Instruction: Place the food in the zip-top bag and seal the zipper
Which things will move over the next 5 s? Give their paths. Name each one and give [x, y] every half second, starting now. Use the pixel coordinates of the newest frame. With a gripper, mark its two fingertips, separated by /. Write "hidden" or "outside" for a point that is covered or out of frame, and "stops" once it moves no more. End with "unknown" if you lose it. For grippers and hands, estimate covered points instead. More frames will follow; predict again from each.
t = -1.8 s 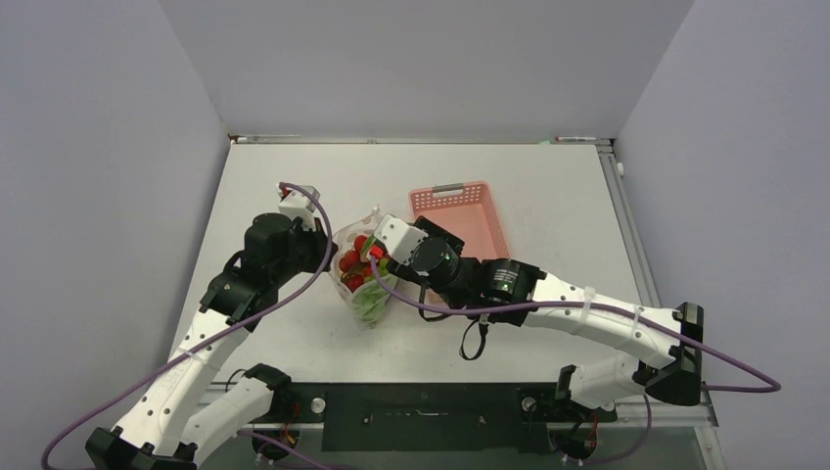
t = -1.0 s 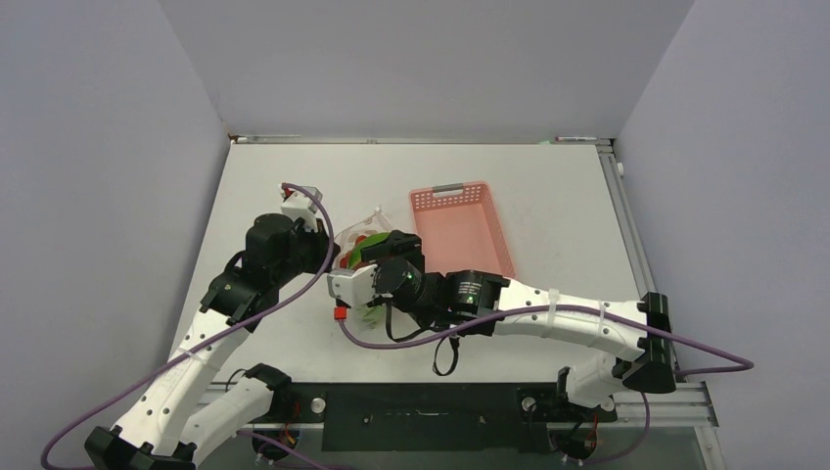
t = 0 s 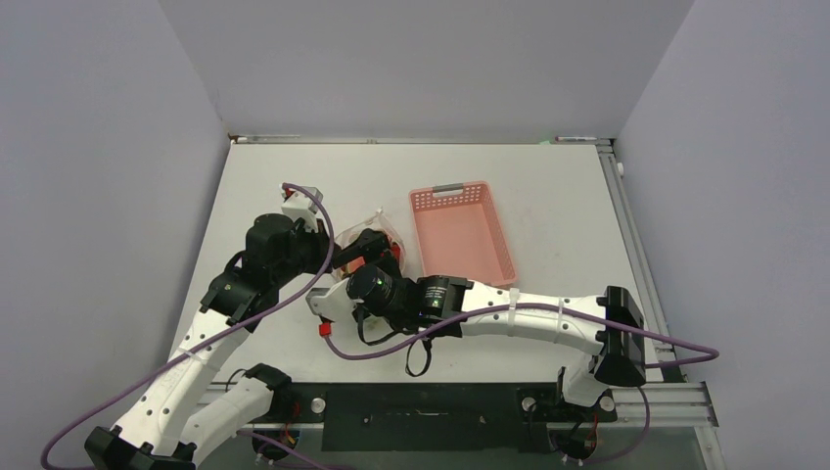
clear zip-top bag with toy food: [370, 269] [369, 271] [369, 272] [374, 271] [377, 280] [363, 295] [371, 303] [368, 307] [370, 312] [371, 315] [368, 319]
toy watermelon slice: [363, 258] [368, 252] [362, 263] [373, 261] [377, 274] [365, 298] [373, 304] [365, 311] [368, 316] [368, 319] [364, 322]
robot's left gripper: [339, 247]/[340, 247] [339, 247]/[340, 247] [339, 247]/[340, 247] [348, 251]/[350, 252] [355, 252]/[357, 253] [356, 254]/[358, 255] [360, 260]/[361, 261] [364, 266]/[365, 267] stops
robot's right gripper: [377, 266]/[364, 232] [379, 252]/[374, 212] [399, 219]/[420, 176] [414, 216]/[442, 176] [414, 241]/[438, 201] [416, 276]/[433, 230] [421, 306]/[426, 259] [407, 318]/[406, 282] [404, 314]/[402, 294] [402, 311]/[400, 299] [402, 307]/[402, 300]

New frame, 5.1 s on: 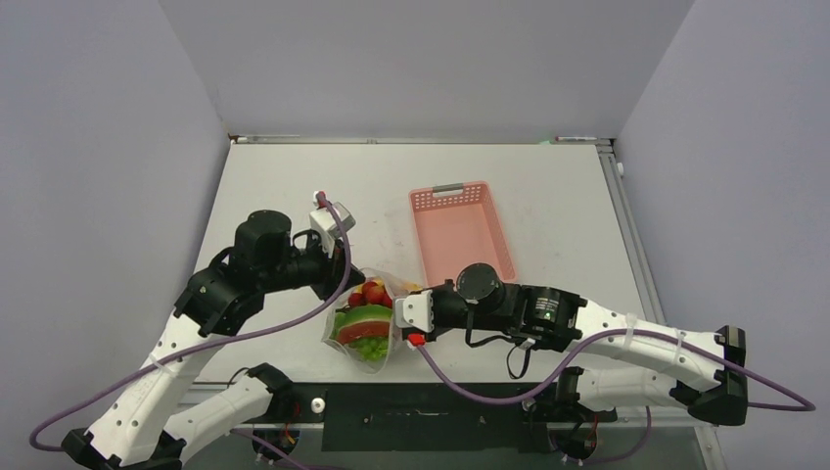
clear zip-top bag with toy food: [367, 321] [365, 330] [371, 327] [376, 331] [380, 336] [382, 338] [381, 339] [380, 340] [379, 341] [380, 347] [382, 350]
toy watermelon slice: [363, 323] [365, 337] [362, 332] [363, 334] [365, 337] [366, 335] [364, 338] [363, 338] [361, 339] [361, 344] [362, 346]
robot's left gripper: [364, 276]/[365, 277] [360, 292]/[363, 296] [350, 274]/[365, 303] [370, 270]/[379, 306] [391, 287]/[393, 323] [396, 294]/[397, 329] [396, 305]/[398, 326] [392, 310]/[393, 316] [390, 313]/[390, 315] [387, 319]/[387, 321] [387, 324]/[387, 326]
robot's right gripper: [402, 306]/[402, 299] [404, 307]/[403, 300] [405, 311]/[404, 304] [403, 316]/[403, 309] [400, 317]/[399, 310] [397, 315]/[397, 308] [397, 311]/[398, 305] [399, 307]/[400, 300] [396, 307]/[398, 294] [400, 325]/[403, 294] [390, 325]/[390, 310]

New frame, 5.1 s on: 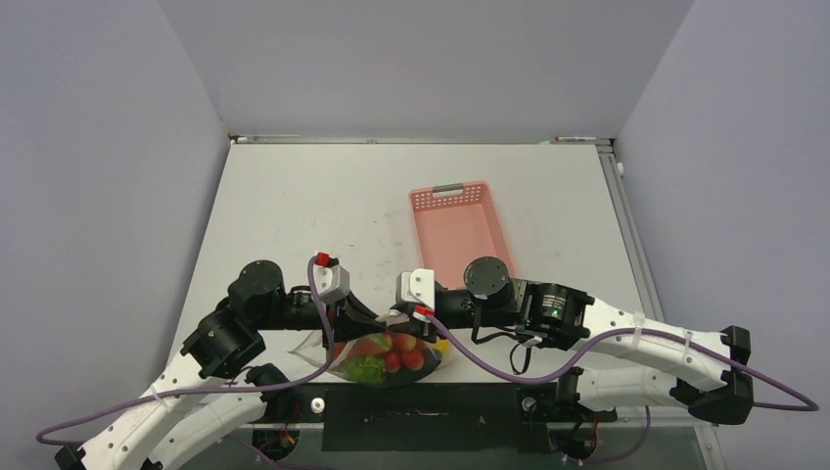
clear zip-top bag with toy food: [383, 351] [383, 352] [385, 353] [397, 348] [396, 350] [396, 351] [400, 350] [416, 346] [428, 341] [439, 334] [438, 328]
toy watermelon slice: [362, 347] [362, 348] [363, 349] [371, 338] [371, 344] [371, 343] [375, 341] [389, 336] [399, 331] [408, 326] [413, 323]
robot's left gripper: [386, 324]/[387, 326] [386, 324]/[386, 326] [387, 322]/[387, 327] [390, 303]/[390, 336] [395, 307]/[395, 325] [396, 314]/[396, 323] [396, 317]/[396, 320] stops
robot's right gripper: [389, 325]/[389, 310] [389, 323]/[389, 318] [389, 323]/[389, 319] [392, 325]/[392, 321] [391, 325]/[391, 321] [391, 325]/[391, 321] [391, 323]/[391, 319] [401, 316]/[401, 312] [414, 307]/[415, 303] [434, 294]/[435, 290] [452, 286]/[454, 282]

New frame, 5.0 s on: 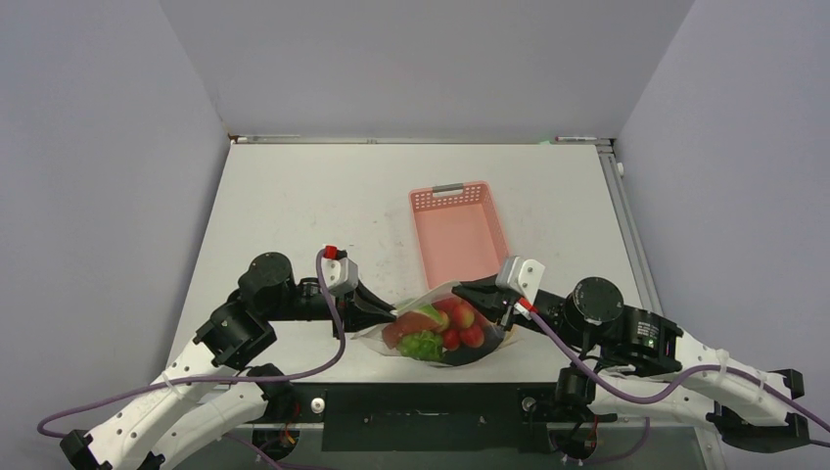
clear zip-top bag with toy food: [438, 327] [441, 319] [452, 309] [462, 298] [460, 295] [447, 298] [424, 309] [393, 325] [388, 331] [379, 342] [374, 349]
toy watermelon slice: [414, 323] [420, 318] [433, 307] [447, 296] [445, 293] [431, 296] [412, 304] [395, 313] [393, 318] [389, 327] [382, 336]
robot's left gripper: [396, 313]/[396, 315] [392, 315]/[392, 318] [389, 316]/[390, 319] [389, 317]/[389, 319] [389, 314]/[390, 317] [384, 309]/[385, 311] [372, 303]/[372, 306] [365, 301]/[366, 304] [368, 306]/[369, 309] [369, 315]/[369, 318] [367, 321]/[368, 324]
robot's right gripper: [453, 286]/[455, 282] [467, 272]/[470, 268] [484, 253]/[487, 250] [502, 240]/[505, 237] [510, 239]/[514, 236] [486, 242]/[489, 240] [473, 247]/[478, 244] [459, 259]/[484, 241] [427, 300]/[450, 253] [403, 338]/[406, 286] [396, 336]/[393, 308]

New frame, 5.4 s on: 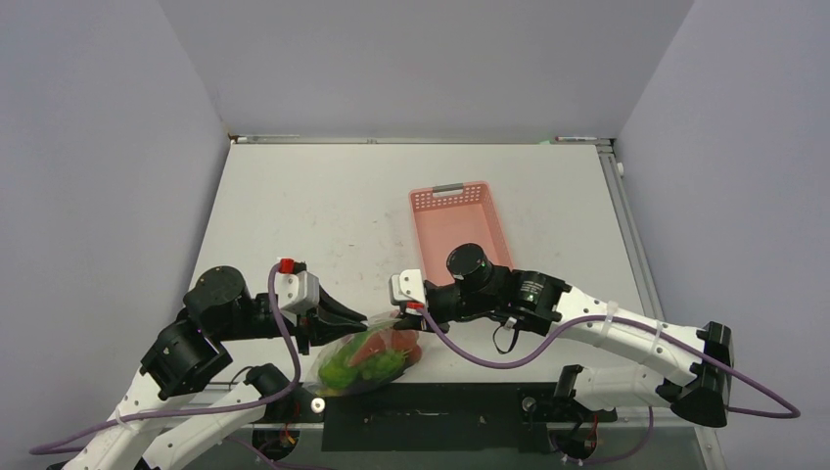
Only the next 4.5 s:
clear zip-top bag with toy food: [370, 354] [385, 336] [380, 307] [361, 267] [358, 206] [357, 215] [356, 237] [358, 256] stops
toy watermelon slice: [376, 343] [387, 323] [375, 296] [353, 259] [349, 206] [354, 224] [360, 257] [363, 274] stops
robot's left gripper: [367, 321]/[367, 324] [367, 310]/[368, 319] [342, 268]/[366, 311] [292, 249]/[333, 274] [279, 250]/[322, 269] [282, 252]/[325, 271] [281, 250]/[324, 267] [285, 247]/[328, 262] [295, 244]/[336, 258] [305, 248]/[345, 258]
robot's right gripper: [395, 325]/[394, 321] [402, 308]/[402, 304] [389, 281]/[390, 277] [364, 242]/[364, 238] [355, 183]/[357, 180] [349, 238]/[349, 235] [360, 259]/[363, 251] [364, 262]/[380, 232] [394, 243]/[425, 209] [448, 232]/[489, 213]

